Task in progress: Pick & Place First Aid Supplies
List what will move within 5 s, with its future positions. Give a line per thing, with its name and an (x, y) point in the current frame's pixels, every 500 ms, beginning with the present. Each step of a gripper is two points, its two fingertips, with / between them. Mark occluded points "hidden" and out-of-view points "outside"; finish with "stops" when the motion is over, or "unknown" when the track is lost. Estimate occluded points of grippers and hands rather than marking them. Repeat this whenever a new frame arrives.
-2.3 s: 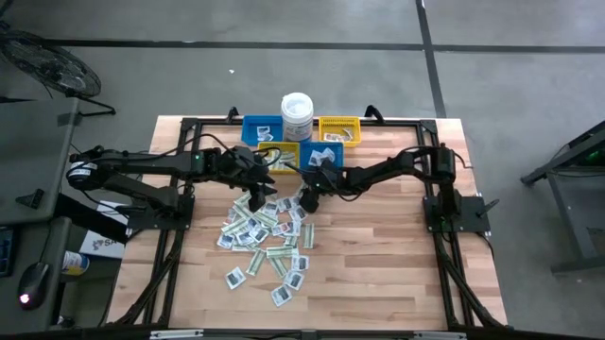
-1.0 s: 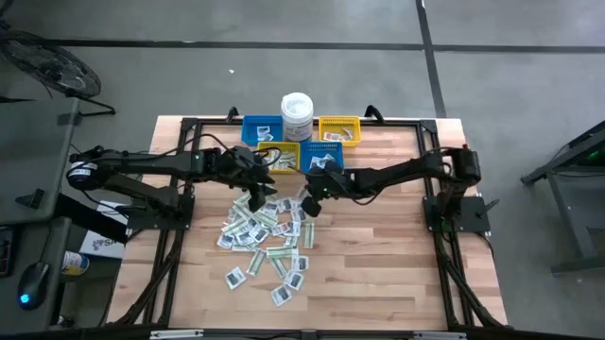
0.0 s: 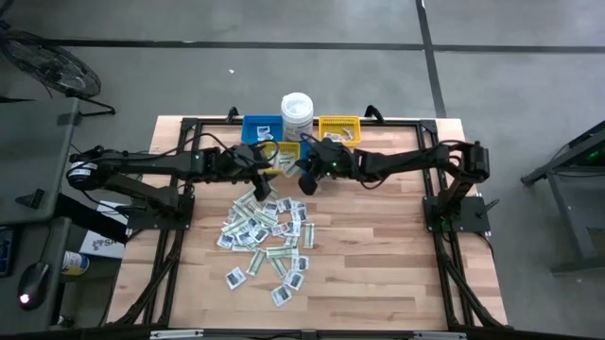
long wrapped bandage: (294, 168) (288, 176) (286, 177) (286, 176) (285, 172) (281, 162) (279, 153) (277, 152) (274, 156) stops
robot's left gripper: (273, 166)/(277, 174) (278, 170)/(281, 179) (278, 172)/(281, 181) (284, 178)/(284, 180) (283, 177)/(283, 177) (278, 165)/(278, 165) (279, 156)/(279, 156) (273, 156)/(273, 156) (265, 152)/(270, 158) (256, 151)/(262, 159) (254, 160)/(259, 169)
robot's right gripper: (296, 163)/(296, 163) (289, 171)/(289, 171) (288, 170)/(288, 170) (288, 170)/(288, 170) (287, 170)/(288, 164) (299, 152)/(303, 142) (304, 154)/(309, 143) (305, 153)/(311, 143) (307, 163)/(312, 153) (309, 179)/(315, 170) (307, 202)/(316, 198)

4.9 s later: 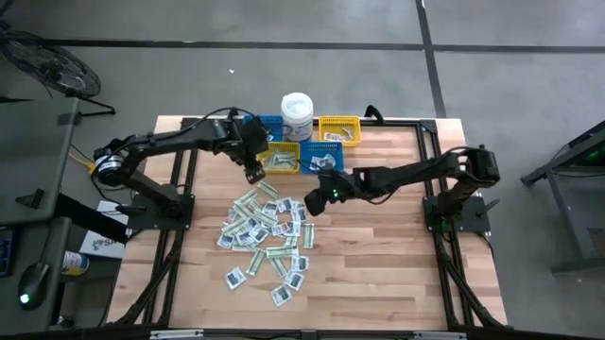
square white wipe packet: (298, 213) (298, 213) (296, 214) (295, 215) (295, 215) (298, 207) (316, 168) (315, 165) (314, 162) (314, 159) (313, 157)
robot's right gripper: (306, 199)/(314, 193) (303, 216)/(312, 213) (299, 221)/(307, 219) (302, 221)/(307, 219) (305, 219)/(305, 219) (305, 212)/(305, 212) (324, 175)/(324, 175) (331, 155)/(331, 155) (325, 158)/(325, 158) (324, 160)/(326, 159) (318, 166)/(322, 164)

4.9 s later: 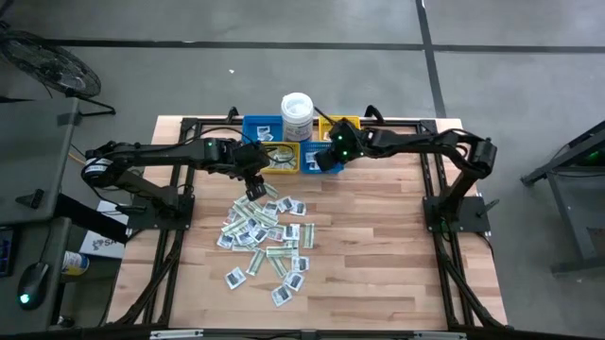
square white wipe packet: (298, 208) (298, 208) (298, 208) (297, 208) (297, 208) (296, 209) (296, 209) (302, 197) (316, 173) (325, 160) (323, 152)
robot's right gripper: (321, 161)/(325, 159) (312, 186)/(316, 183) (304, 200)/(308, 196) (300, 207)/(306, 200) (300, 210)/(306, 204) (300, 210)/(303, 207) (301, 208)/(301, 208) (308, 202)/(308, 202) (327, 174)/(327, 174) (332, 157)/(332, 157) (329, 149)/(329, 149)

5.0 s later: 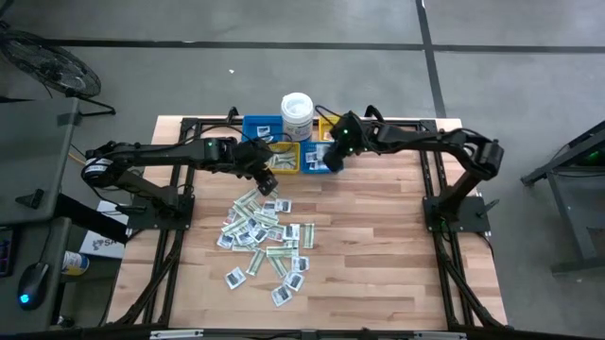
long wrapped bandage: (308, 236) (308, 236) (308, 236) (308, 236) (308, 236) (307, 235) (306, 233) (306, 224) (307, 190) (309, 163) (307, 162)
robot's left gripper: (267, 166)/(273, 175) (266, 167)/(274, 175) (266, 168)/(273, 175) (266, 169)/(273, 177) (265, 169)/(272, 178) (263, 170)/(269, 179) (263, 170)/(269, 179) (263, 171)/(269, 179) (279, 171)/(285, 179) (301, 164)/(304, 173) (304, 164)/(306, 171)
robot's right gripper: (329, 149)/(329, 149) (326, 154)/(326, 153) (324, 160)/(327, 155) (321, 196)/(320, 190) (316, 221)/(315, 214) (313, 230)/(312, 222) (313, 228)/(313, 224) (314, 217)/(314, 217) (313, 179)/(313, 179) (320, 153)/(320, 153) (316, 155)/(316, 155)

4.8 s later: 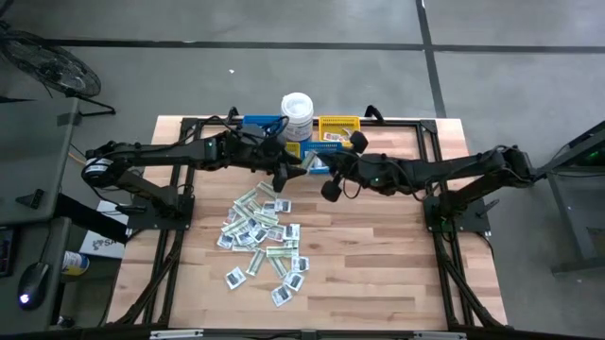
long wrapped bandage: (308, 161) (306, 162) (296, 159) (285, 156) (277, 153) (279, 156) stops
robot's left gripper: (303, 162)/(306, 171) (305, 167)/(305, 168) (303, 169)/(303, 169) (276, 161)/(276, 161) (268, 150)/(268, 150) (269, 155)/(269, 157) (266, 146)/(267, 157) (260, 138)/(261, 150) (254, 149)/(257, 161) (248, 179)/(251, 191) (246, 205)/(251, 216)
robot's right gripper: (318, 155)/(318, 155) (316, 156)/(316, 156) (314, 159)/(318, 153) (331, 142)/(339, 131) (333, 145)/(341, 134) (333, 144)/(341, 135) (331, 150)/(338, 141) (321, 182)/(326, 172) (308, 218)/(310, 207) (304, 259)/(304, 249) (305, 265)/(305, 254)

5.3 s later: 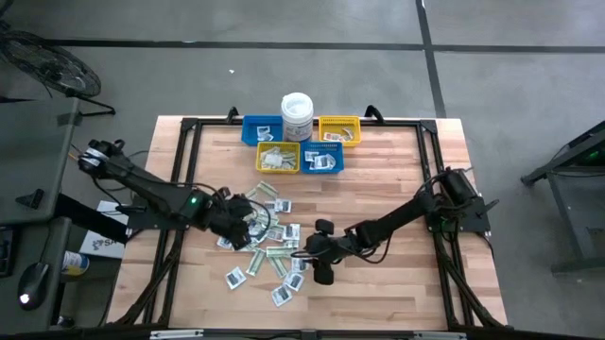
square white wipe packet: (300, 263) (300, 262) (300, 261) (301, 260) (302, 260) (318, 256) (325, 225) (328, 193) (329, 170) (329, 153) (324, 159)
robot's left gripper: (246, 212)/(251, 224) (245, 213)/(251, 224) (245, 211)/(251, 223) (246, 211)/(251, 223) (246, 211)/(251, 223) (246, 212)/(252, 224) (247, 209)/(252, 221) (252, 197)/(258, 210) (256, 197)/(262, 210) (259, 197)/(267, 208) (259, 197)/(267, 207)
robot's right gripper: (304, 261)/(304, 250) (303, 263)/(303, 251) (304, 265)/(305, 254) (311, 263)/(311, 259) (310, 262)/(310, 261) (320, 253)/(320, 253) (330, 223)/(330, 223) (333, 189)/(333, 189) (335, 165)/(335, 165) (333, 151)/(333, 151) (326, 155)/(326, 155)

